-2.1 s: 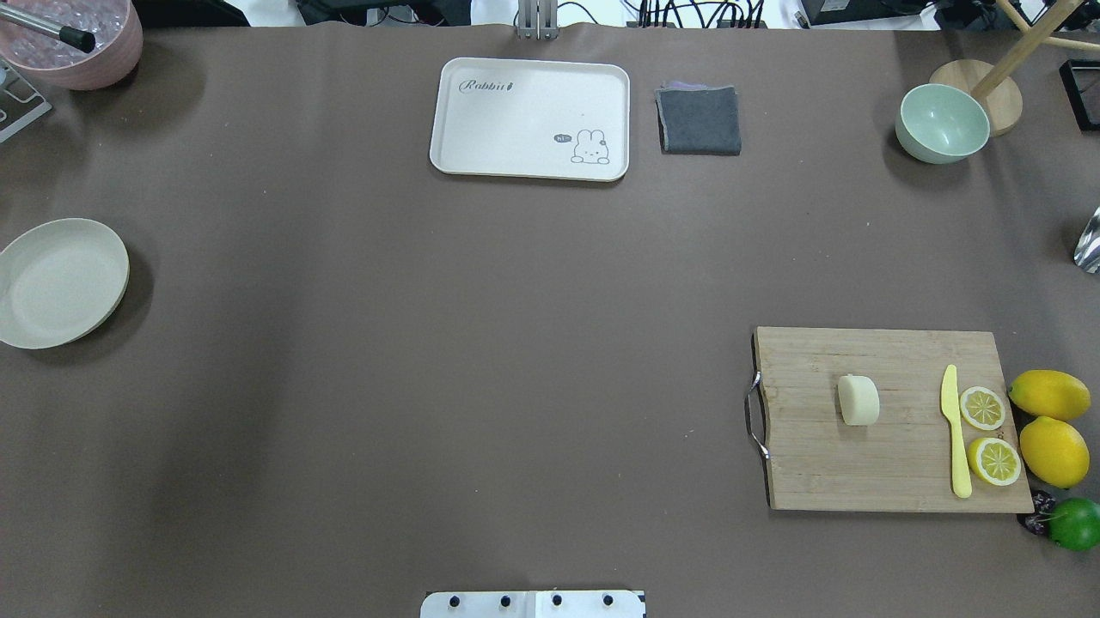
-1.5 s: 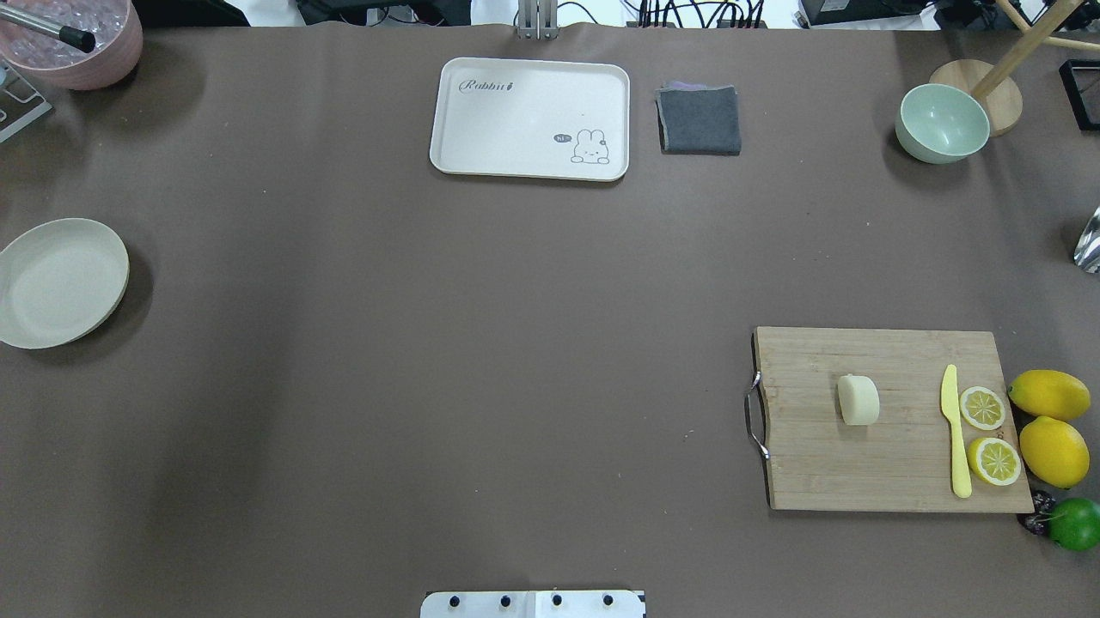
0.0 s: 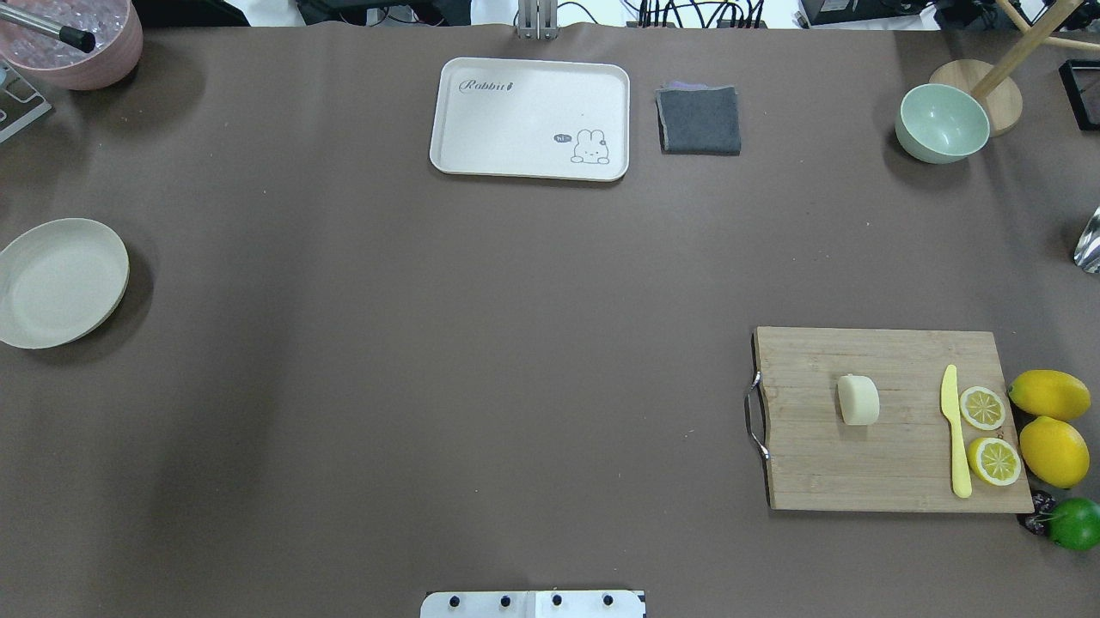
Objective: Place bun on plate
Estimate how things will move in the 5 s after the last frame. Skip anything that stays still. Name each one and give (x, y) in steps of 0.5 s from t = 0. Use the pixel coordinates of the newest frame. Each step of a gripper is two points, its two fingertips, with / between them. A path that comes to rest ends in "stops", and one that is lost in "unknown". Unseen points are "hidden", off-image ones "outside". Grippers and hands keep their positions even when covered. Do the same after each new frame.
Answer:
robot's left gripper: outside outside outside outside outside outside outside outside outside outside/(12, 248) outside/(28, 271)

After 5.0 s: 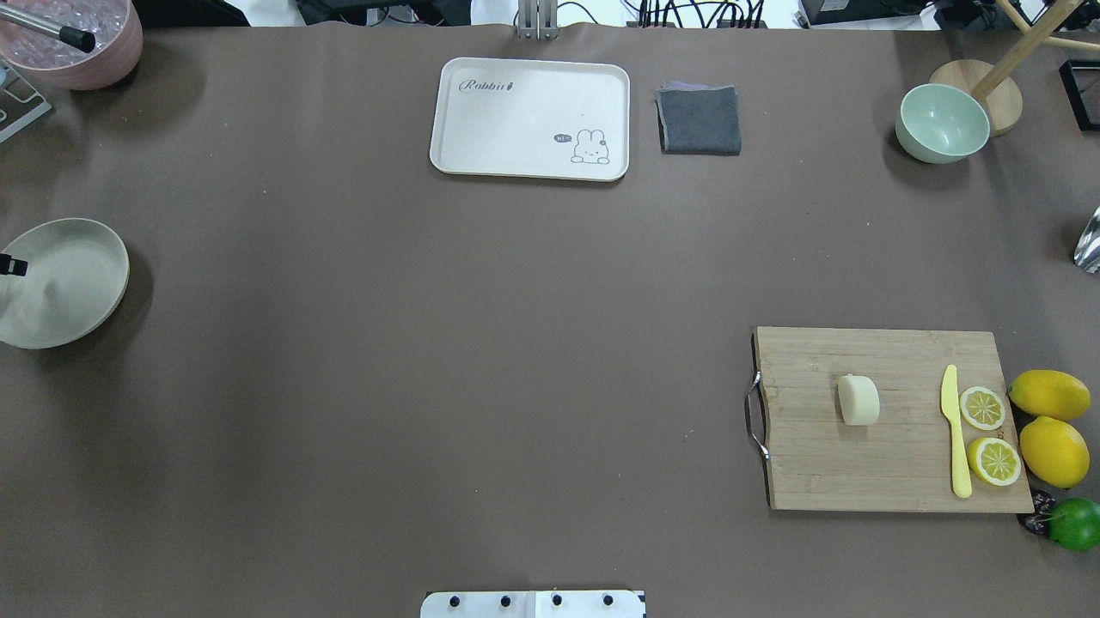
round cream plate: (60, 283) (63, 285) (69, 257) (176, 243) (307, 234) (437, 227) (520, 282) (547, 329) stops
robot's left gripper: outside/(27, 270) (10, 273)/(15, 273) (12, 255)/(14, 256) (17, 184)/(20, 184) (182, 189)/(184, 188) (373, 242)/(375, 241) (456, 301)/(459, 300) (480, 344)/(483, 343) (458, 353)/(487, 344) (430, 346)/(491, 331) (406, 304)/(467, 290)
robot's right gripper: outside outside outside outside outside (1035, 208)/outside (938, 225)/(1007, 233) (908, 246)/(975, 254) (900, 261)/(968, 269) (867, 290)/(934, 298) (848, 340)/(913, 343)

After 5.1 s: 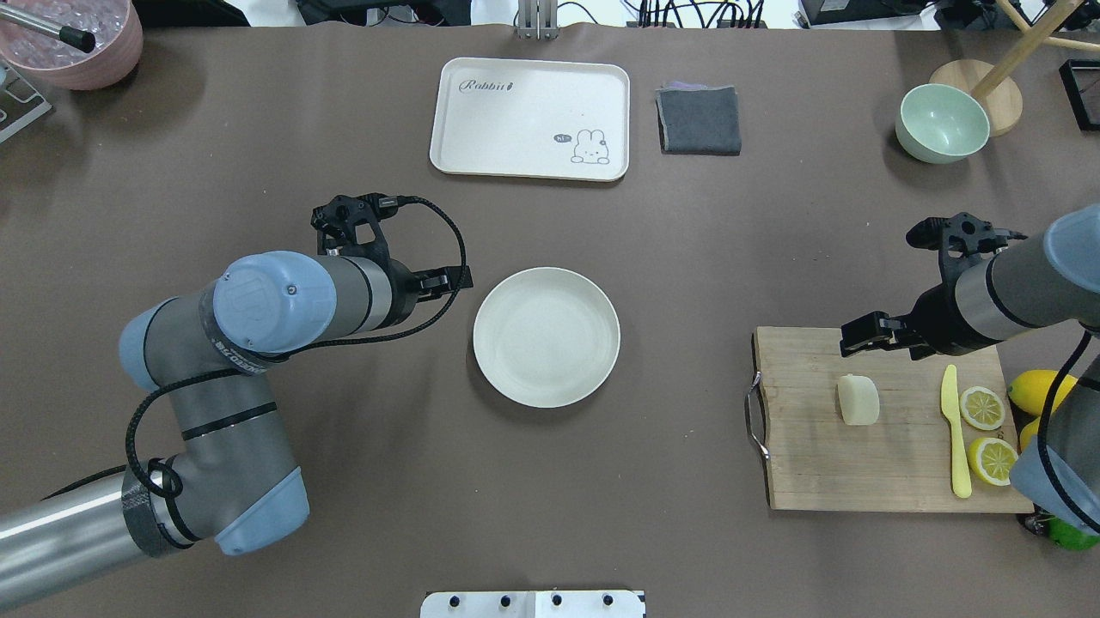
white steamed bun: (858, 400) (858, 400) (857, 400) (840, 387) (752, 349) (647, 336) (578, 333) (555, 343) (549, 346) stops
robot's left gripper: (401, 294)/(462, 281) (382, 259)/(444, 251) (378, 254)/(441, 245) (367, 255)/(429, 248) (322, 250)/(384, 249) (252, 233)/(315, 236) (193, 223)/(258, 226) (177, 216)/(242, 217) (176, 215)/(241, 217) (165, 217)/(231, 219) outside/(53, 203)
robot's right gripper: (845, 348)/(910, 351) (832, 382)/(896, 383) (839, 389)/(886, 389) (834, 377)/(844, 377) (750, 323)/(757, 324) (635, 320)/(642, 320) (571, 322)/(577, 322) (556, 330)/(564, 331) (534, 337)/(577, 339) (539, 305)/(605, 311) (698, 249)/(770, 247)

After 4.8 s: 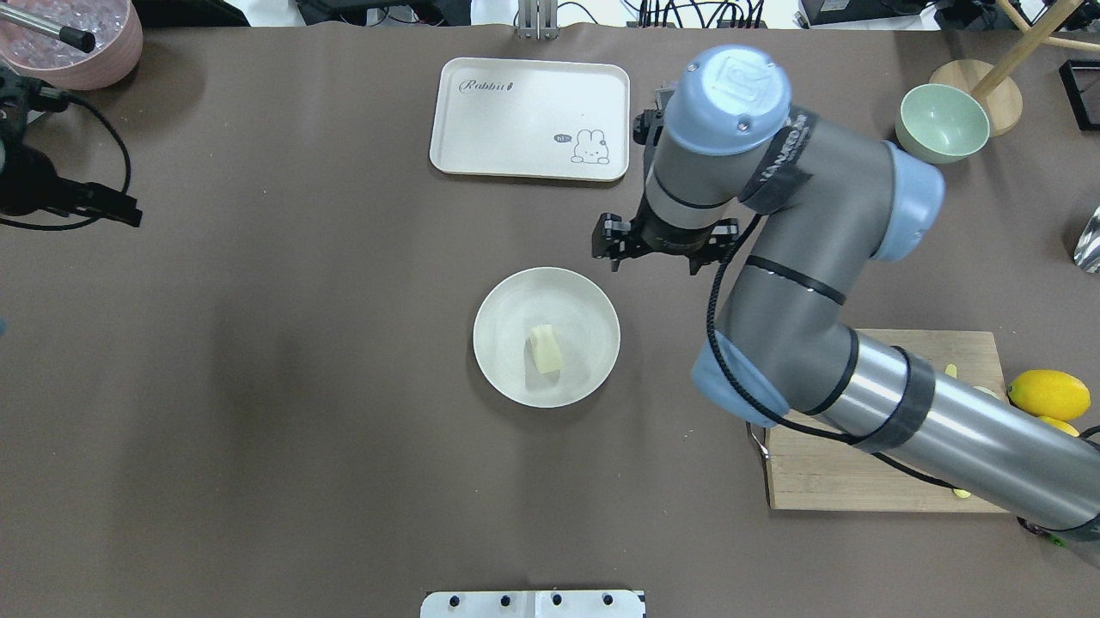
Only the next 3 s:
robot's left gripper: (68, 207)/(134, 218) outside outside outside stops
robot's right gripper: (623, 265)/(694, 267) (836, 232)/(909, 223) (1090, 238)/outside outside outside outside outside

